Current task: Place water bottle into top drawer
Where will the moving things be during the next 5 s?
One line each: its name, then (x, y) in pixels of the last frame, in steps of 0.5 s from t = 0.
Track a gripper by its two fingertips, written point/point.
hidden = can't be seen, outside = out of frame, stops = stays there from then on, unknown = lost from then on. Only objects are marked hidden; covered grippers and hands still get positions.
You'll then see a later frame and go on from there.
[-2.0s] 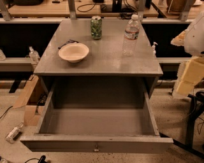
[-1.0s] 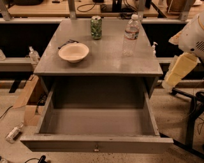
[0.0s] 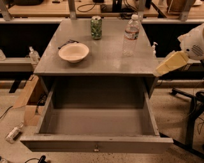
robot gripper: (155, 74)/(159, 66) (154, 70)/(159, 62) (149, 67)/(154, 60) (142, 62)/(147, 55) (132, 53)/(137, 46) (127, 48)/(133, 41) (124, 43)/(130, 37) (123, 40)/(129, 34) (121, 37)/(128, 32) (122, 36)/(128, 31) (123, 35)/(128, 31)

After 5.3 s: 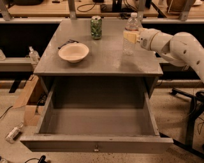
clear plastic water bottle: (131, 35) (127, 33) (120, 39) (113, 50) (104, 66) (101, 82) (99, 88) (96, 91) (90, 95) (84, 100) (82, 102)
robot gripper: (124, 34)/(127, 31) (119, 33)/(123, 29) (112, 40)/(117, 35) (105, 51)/(109, 46) (95, 68)/(99, 61) (93, 84)/(98, 76) (91, 91)/(96, 82) (88, 93)/(93, 85) (83, 97)/(88, 90) (77, 102)/(83, 94) (75, 103)/(81, 96)

